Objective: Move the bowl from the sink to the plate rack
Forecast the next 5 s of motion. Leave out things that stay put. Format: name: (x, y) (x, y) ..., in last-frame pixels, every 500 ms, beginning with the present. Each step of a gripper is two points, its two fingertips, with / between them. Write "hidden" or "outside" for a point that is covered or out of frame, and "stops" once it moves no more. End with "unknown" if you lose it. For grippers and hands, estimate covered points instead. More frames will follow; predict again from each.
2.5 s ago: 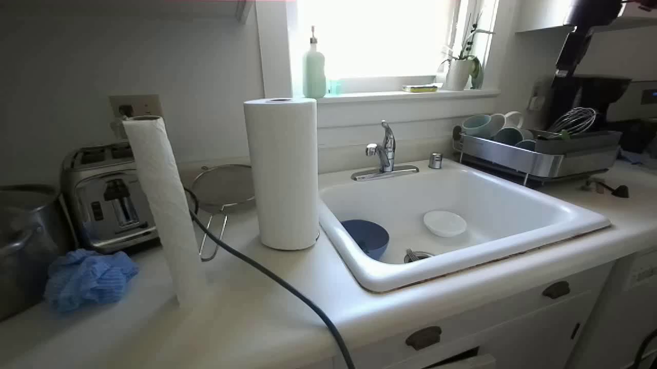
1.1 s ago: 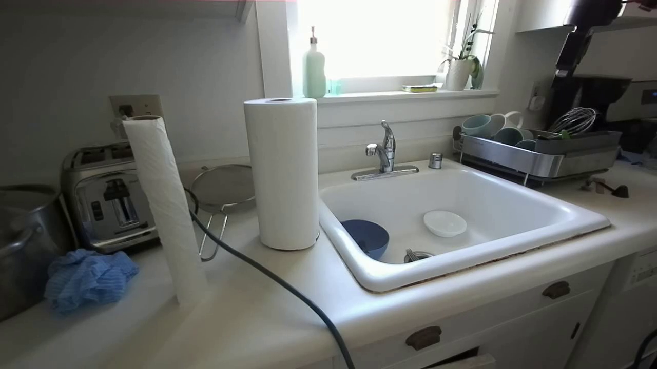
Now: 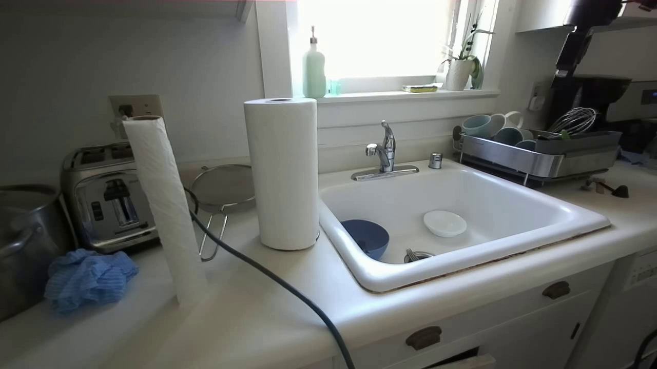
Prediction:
gripper: (564, 83)/(557, 89) (564, 83)/(557, 89) (564, 83)/(557, 89) (564, 83)/(557, 89) (564, 83)/(557, 89) (545, 93)/(537, 99) (487, 140)/(465, 145) (445, 174)/(420, 175) (434, 182)/(410, 184) (425, 205)/(400, 205) (412, 226)/(387, 225)

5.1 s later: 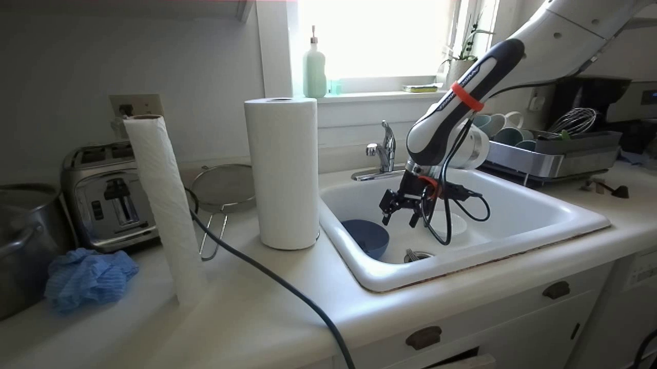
blue bowl: (361, 241) (361, 241) (361, 241) (361, 238) (379, 216) (418, 205) (453, 160) (490, 115) (526, 88) (542, 91) (536, 96)
metal utensil: (373, 255) (373, 255) (373, 255) (374, 246) (395, 221) (441, 205) (480, 157) (514, 110) (547, 82) (559, 86) (550, 91)
gripper: (411, 227)/(386, 226) (402, 234)/(383, 232) (387, 239)/(381, 238) (387, 240)/(386, 240) (402, 216)/(401, 215) (444, 207)/(442, 207) (474, 156)/(473, 156) (501, 103)/(499, 103) (569, 84)/(567, 84) (576, 88)/(575, 88) (570, 96)/(568, 96)

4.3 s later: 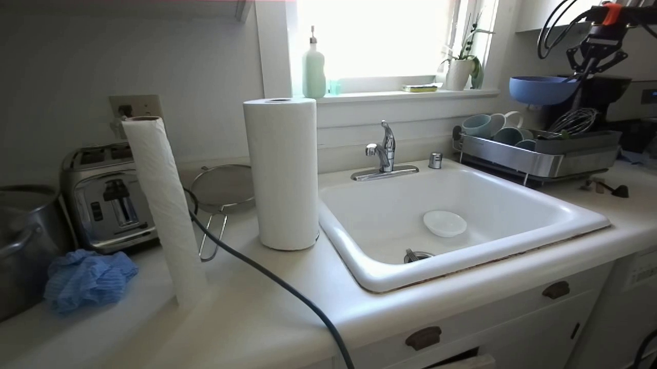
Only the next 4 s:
blue bowl: (543, 90) (540, 91) (530, 102) (534, 108) (543, 113) (547, 122) (548, 125) stops
metal utensil: (560, 85) (558, 86) (541, 97) (538, 103) (544, 108) (546, 117) (548, 120) (551, 120) (554, 120)
gripper: (579, 88)/(577, 88) (576, 89)/(574, 89) (560, 103)/(558, 102) (562, 107)/(561, 106) (576, 109)/(574, 108) (579, 119)/(577, 119) (583, 120)/(575, 120) (589, 112)/(564, 111) (607, 80)/(567, 81)

